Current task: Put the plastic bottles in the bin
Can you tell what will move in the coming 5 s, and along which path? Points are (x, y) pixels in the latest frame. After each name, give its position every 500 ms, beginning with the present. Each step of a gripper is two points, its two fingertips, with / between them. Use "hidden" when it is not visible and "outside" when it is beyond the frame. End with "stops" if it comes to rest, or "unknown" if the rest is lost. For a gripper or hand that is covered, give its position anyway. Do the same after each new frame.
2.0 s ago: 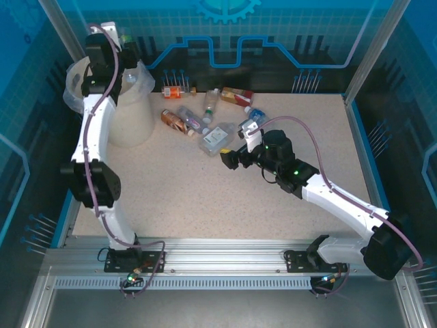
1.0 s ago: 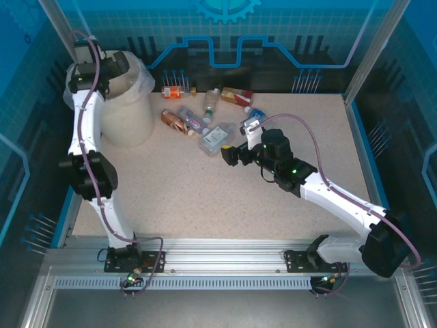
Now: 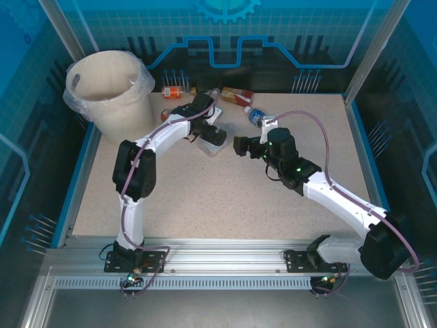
large square clear bottle: (218, 138) (216, 135) (215, 131) (201, 117) (136, 58) (106, 62) hidden hidden (106, 92) stops
blue-label water bottle: (261, 120) (261, 120) (261, 120) (261, 120) (261, 120) (261, 120) (261, 120) (261, 120) (261, 121) (257, 117) (231, 118)
robot's left gripper: (201, 129)/(220, 139) (206, 131)/(223, 142) (207, 136)/(221, 147) (198, 111)/(215, 118) (121, 59)/(142, 52) (88, 79)/(104, 61) (89, 81)/(106, 60) (121, 69)/(138, 56) (166, 100)/(179, 91) (180, 108)/(193, 101) (201, 118)/(213, 113)
robot's right gripper: (238, 137)/(262, 133) (240, 136)/(264, 132) (242, 136)/(266, 132) (240, 139)/(263, 134) (238, 139)/(260, 133) (237, 140)/(260, 134) (235, 135)/(258, 129) (254, 124)/(274, 114) (258, 134)/(272, 123) (260, 140)/(270, 133) (226, 141)/(234, 135)

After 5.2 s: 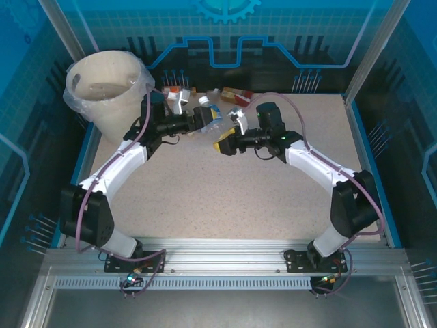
blue-label water bottle: (215, 120) (204, 113) (190, 87) hidden hidden (88, 87) stops
brown coffee bottle: (176, 122) (176, 122) (176, 122) (176, 122) (176, 122) (176, 122) (176, 122) (176, 122) (180, 124) (176, 112) (164, 88)
robot's left gripper: (204, 120)/(216, 115) (208, 118)/(215, 115) (173, 70)/(188, 68) (98, 48)/(116, 43) (69, 67)/(90, 59) (85, 61)/(112, 51) (169, 90)/(194, 81) (168, 122)/(183, 111) (166, 128)/(176, 118) (169, 133)/(178, 126) (159, 78)/(172, 73)
robot's right gripper: (215, 145)/(221, 139) (207, 145)/(212, 137) (225, 135)/(240, 124) (239, 130)/(259, 123) (241, 131)/(261, 123) (244, 129)/(265, 122) (247, 133)/(268, 128) (252, 139)/(274, 133) stops

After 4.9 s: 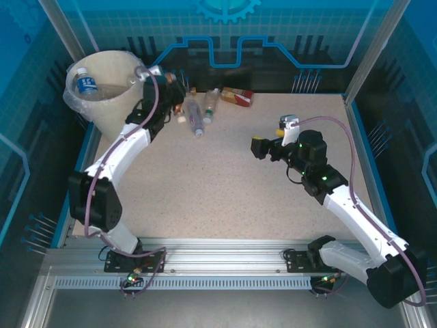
brown coffee bottle: (174, 98) (124, 48) hidden hidden hidden hidden hidden hidden hidden hidden hidden
clear bottle with purple label: (195, 118) (195, 118) (195, 118) (195, 118) (195, 118) (195, 118) (195, 119) (195, 120) (194, 115) (171, 81) (153, 74)
robot's left gripper: (166, 91)/(177, 86) (109, 38)/(124, 33) (110, 54)/(123, 50) (115, 52)/(136, 46) (162, 66)/(188, 59) (183, 112)/(204, 107) (183, 117)/(198, 112) (188, 122)/(198, 119) (189, 120)/(199, 117) (172, 80)/(184, 80) (97, 53)/(111, 48)
robot's right gripper: (254, 138)/(276, 132) (253, 137)/(275, 131) (254, 137)/(276, 131) (255, 136)/(277, 130) (255, 136)/(277, 131) (257, 141)/(279, 139) (257, 141)/(279, 139) (257, 141)/(279, 139) (249, 140)/(270, 136) (239, 133)/(259, 126) (238, 121)/(259, 117)

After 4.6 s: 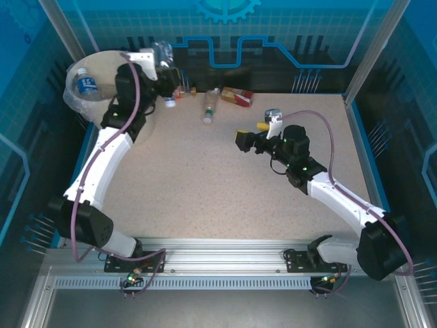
clear bottle with purple label: (166, 72) (150, 74) (134, 76) (124, 79) stops
red and gold tea bottle: (236, 97) (236, 97) (236, 97) (236, 97) (236, 97) (236, 97) (233, 99) (229, 103) (228, 109) (219, 116) (196, 115)
clear bottle with green neck band: (210, 107) (210, 107) (210, 107) (210, 107) (210, 107) (210, 107) (209, 110) (207, 115) (203, 120) stops
robot's left gripper: (161, 70)/(173, 70) (98, 54)/(112, 48) (93, 63)/(110, 48) (111, 72)/(131, 56) (167, 101)/(183, 90) (175, 121)/(189, 111) (174, 116)/(190, 110) (176, 120)/(192, 114) (183, 131)/(197, 122) (195, 130)/(202, 119) (198, 131)/(206, 120)
robot's right gripper: (237, 131)/(257, 125) (240, 122)/(261, 117) (250, 127)/(273, 123) (252, 131)/(273, 132) (233, 107)/(253, 110) (239, 105)/(256, 94) (242, 105)/(255, 92) (239, 105)/(246, 96) (240, 117)/(248, 109) (233, 126)/(244, 120) (211, 136)/(221, 131)

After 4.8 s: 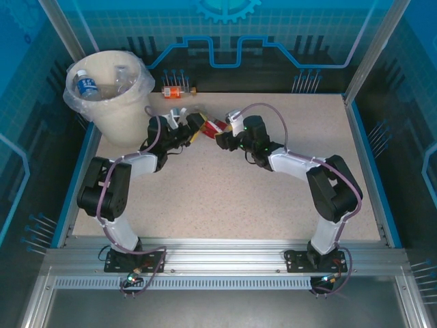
red and gold tea bottle: (206, 124) (180, 102) (154, 79) (133, 67) (119, 70) (105, 74) (101, 74) stops
robot's left gripper: (198, 131)/(205, 119) (198, 130)/(204, 122) (179, 114)/(190, 108) (93, 49)/(103, 37) (85, 64)/(90, 49) (83, 72)/(88, 46) (98, 63)/(111, 41) (161, 92)/(184, 82) (194, 105)/(216, 103) (188, 117)/(207, 114) (192, 122)/(204, 119)
robot's right gripper: (217, 135)/(227, 129) (209, 140)/(220, 134) (214, 139)/(234, 127) (232, 147)/(255, 139) (247, 148)/(271, 142) (247, 149)/(271, 144) (248, 145)/(272, 145) (247, 144)/(270, 145) (247, 145)/(270, 145) (253, 143)/(277, 143) (252, 144)/(276, 144)

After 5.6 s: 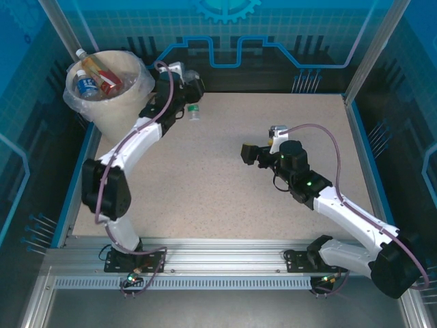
blue-label water bottle: (88, 89) (88, 89) (88, 89) (88, 89) (88, 89) (88, 89) (88, 89) (87, 89) (85, 89) (83, 89) (78, 89)
red and gold tea bottle: (101, 74) (101, 74) (101, 74) hidden (112, 83) (112, 83) (112, 83) (111, 83) (109, 83) (107, 83) (101, 83)
clear bottle with green neck band: (193, 94) (145, 68) (124, 59) (127, 74) hidden (128, 76) (128, 76) (127, 76) (125, 76) (123, 77) (118, 77)
cream bin with plastic liner: (111, 97) (111, 97) (111, 97) (111, 97) (111, 97) (111, 97) (111, 97) (111, 97) (109, 97) (106, 97) (102, 97)
robot's left gripper: (186, 87)/(198, 84) (133, 56)/(147, 52) (102, 45)/(116, 38) (102, 55)/(124, 42) (146, 55)/(171, 47) (188, 98)/(211, 95) (188, 95)/(206, 87) (160, 90)/(176, 78) (160, 93)/(174, 80) (155, 93)/(170, 81) (162, 92)/(173, 82)
robot's right gripper: (245, 145)/(268, 142) (244, 144)/(266, 141) (243, 144)/(265, 141) (244, 144)/(266, 142) (237, 138)/(258, 140) (236, 122)/(256, 129) (230, 109)/(249, 116) (225, 112)/(244, 116) (226, 112)/(246, 114) (222, 117)/(242, 117) (219, 113)/(239, 113)

